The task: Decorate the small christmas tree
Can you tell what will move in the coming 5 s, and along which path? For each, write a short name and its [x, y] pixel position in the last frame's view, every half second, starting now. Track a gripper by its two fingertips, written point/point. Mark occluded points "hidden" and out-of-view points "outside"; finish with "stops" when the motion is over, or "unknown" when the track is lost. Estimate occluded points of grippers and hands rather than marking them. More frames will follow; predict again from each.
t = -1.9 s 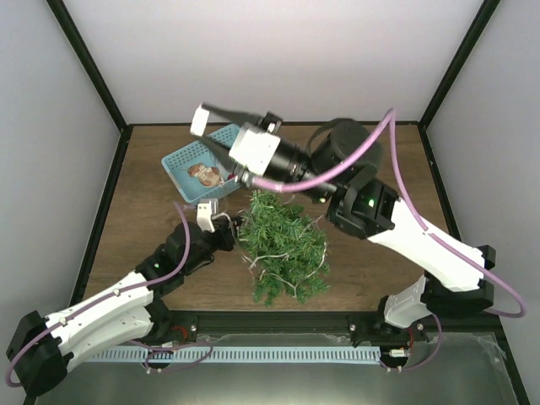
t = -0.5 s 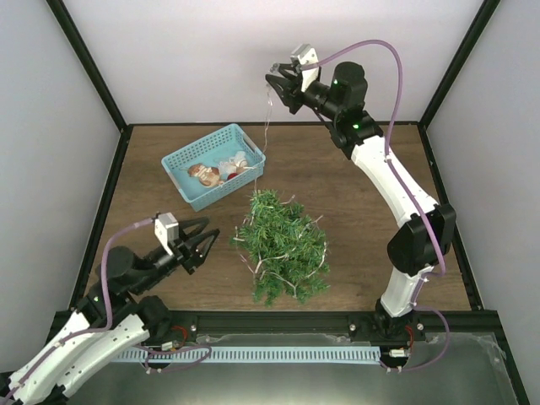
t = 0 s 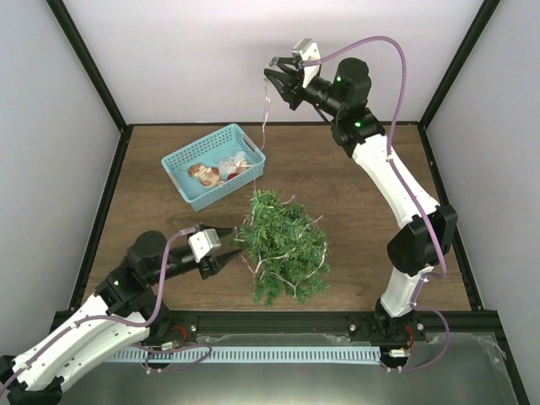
clear battery box of string lights: [273, 63] [272, 62] [295, 73] [338, 123] [349, 176] [349, 191] [348, 193] [348, 191] [348, 175] [349, 147] [364, 100]
small green christmas tree: [282, 247] [282, 247] [282, 247] [282, 247] [282, 247] [282, 247] [282, 247] [282, 247] [286, 227] [290, 202] [287, 196]
robot's left gripper: [234, 231]/[243, 250] [240, 232]/[241, 233] [226, 210]/[227, 211] [236, 197]/[244, 200] [224, 209]/[242, 211] [231, 261]/[243, 255] [245, 295]/[256, 283] [260, 294]/[268, 279] [270, 277]/[274, 264] [274, 252]/[276, 240] [272, 248]/[275, 236]
robot's right gripper: [266, 72]/[275, 62] [266, 70]/[275, 60] [288, 76]/[297, 68] [337, 122]/[348, 116] [345, 185]/[355, 173] [342, 201]/[351, 189] [342, 200]/[351, 187] [342, 197]/[352, 184] [342, 186]/[352, 176] [340, 157]/[351, 147] [361, 92]/[376, 82]

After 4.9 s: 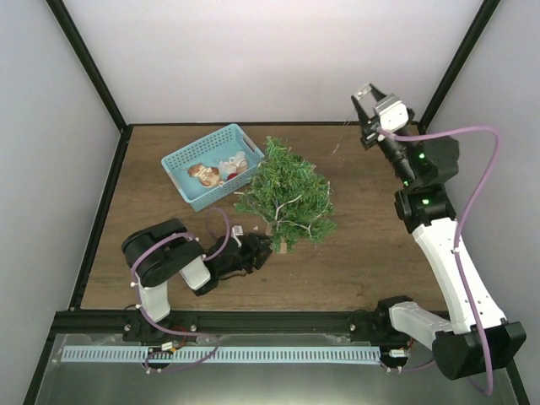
clear battery box of string lights: [363, 93] [372, 147] [353, 209] [336, 251] [323, 242] [294, 237] [282, 230] [271, 230] [262, 226] [257, 223] hidden
robot's left gripper: [272, 248]/[274, 237] [273, 246]/[276, 235] [273, 245]/[276, 235] [272, 245]/[276, 234] [272, 242]/[276, 230] [259, 239]/[265, 228] [247, 221]/[255, 226] [258, 204]/[265, 218] [255, 212]/[264, 221] [259, 214]/[269, 220] [252, 215]/[255, 217]
robot's right gripper: [355, 97]/[370, 88] [365, 153]/[380, 139] [351, 220]/[360, 202] [339, 261]/[338, 242] [329, 249]/[326, 232] [292, 247]/[290, 231] [283, 239]/[282, 224] [267, 241]/[267, 226] [256, 236]/[256, 221] [255, 232]/[256, 217] [258, 236]/[260, 215]

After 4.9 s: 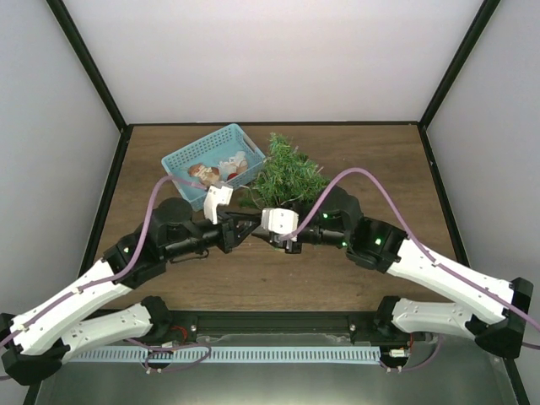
clear battery box of string lights: hidden [241, 220] [251, 241] [244, 237] [229, 225] [220, 211] [232, 198] [241, 189] [251, 203] [261, 219] [262, 224]
robot's left gripper: [255, 217]/[258, 218] [236, 215]/[240, 216] [252, 243]/[253, 244] [232, 225]/[235, 226] [226, 222]/[230, 222] [214, 206]/[218, 206] [227, 192]/[231, 192] [237, 184]/[240, 183] [244, 195]/[250, 194] [236, 197]/[248, 194] [229, 203]/[243, 199]
robot's right gripper: [255, 233]/[256, 216] [299, 223]/[313, 192] [301, 204]/[321, 181] [314, 197]/[335, 178] [284, 185]/[305, 168] [292, 182]/[314, 166] [301, 182]/[324, 167] [302, 184]/[324, 168] [301, 184]/[323, 168] [305, 189]/[327, 172] [312, 206]/[332, 193]

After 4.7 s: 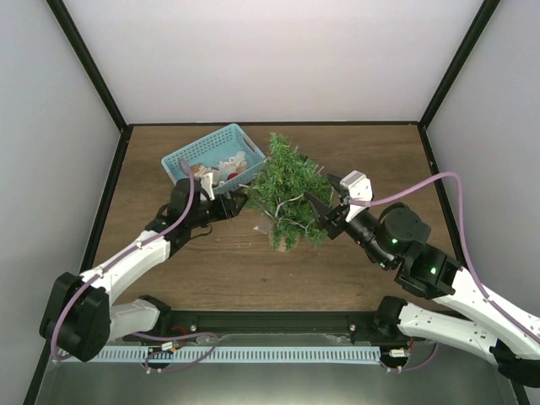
orange and cream snowman ornament: [205, 175] [205, 175] [205, 175] [205, 175] [205, 175] [205, 174] [203, 165] [198, 145] [212, 171] [218, 196] [237, 179]
robot's left gripper: [235, 200]/[247, 197] [222, 201]/[238, 198] [192, 201]/[213, 194] [173, 170]/[190, 165] [185, 160]/[200, 158] [190, 168]/[202, 167] [197, 167]/[198, 167] [182, 116]/[184, 116] [206, 154]/[208, 155] [213, 189]/[214, 191] [236, 167]/[236, 169]
robot's right gripper: [306, 194]/[328, 177] [313, 215]/[331, 205] [325, 236]/[339, 234] [325, 235]/[342, 230] [335, 233]/[351, 226] [331, 233]/[348, 225] [332, 234]/[349, 226] [337, 232]/[354, 224] [349, 225]/[366, 209] [327, 219]/[345, 196] [333, 217]/[350, 195]

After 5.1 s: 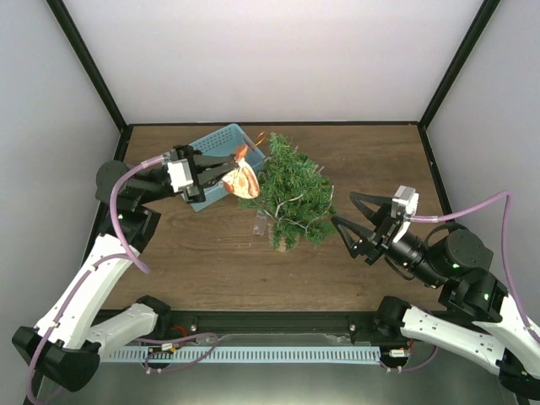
orange and cream snowman ornament: [241, 174] [257, 179] [261, 174] [260, 173] [259, 173] [259, 173] [260, 172] [260, 172] [261, 171] [262, 173] [263, 175]
robot's left gripper: [238, 160]/[239, 162] [258, 165]/[258, 167] [262, 161]/[263, 164] [259, 160]/[259, 162] [258, 160]/[259, 163] [258, 161]/[259, 163] [258, 159]/[259, 161] [257, 156]/[257, 158] [261, 157]/[261, 159] [250, 154]/[260, 186] [211, 144]/[241, 168]
robot's right gripper: [333, 218]/[350, 195] [332, 217]/[349, 195] [329, 211]/[347, 191] [298, 141]/[305, 137] [277, 136]/[282, 134] [276, 137]/[283, 135] [279, 133]/[279, 133] [277, 127]/[277, 127] [280, 128]/[280, 128] [287, 133]/[298, 129] [302, 174]/[334, 158]

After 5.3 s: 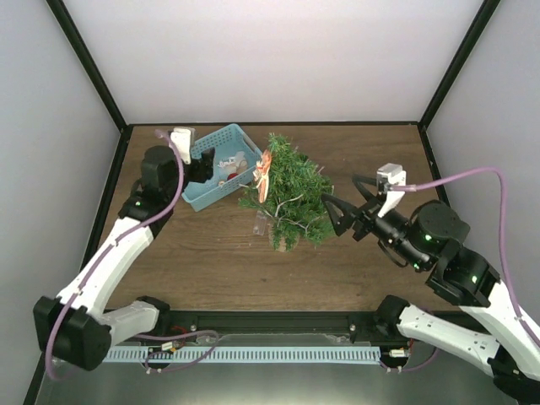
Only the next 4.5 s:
small gold bauble: [221, 183] [221, 183] hidden hidden hidden [222, 185] [222, 185] hidden [212, 193] [209, 187]
robot's left gripper: [190, 146]/[214, 148] [199, 149]/[211, 148] [213, 171]/[224, 169] [213, 177]/[226, 174] [219, 179]/[226, 178] [210, 162]/[216, 161] [210, 175]/[222, 173] [215, 184]/[227, 183] [212, 186]/[219, 186] [204, 174]/[216, 174]
robot's right gripper: [322, 195]/[353, 177] [352, 195]/[385, 183] [340, 199]/[372, 187] [340, 201]/[372, 189] [343, 203]/[375, 191] stops

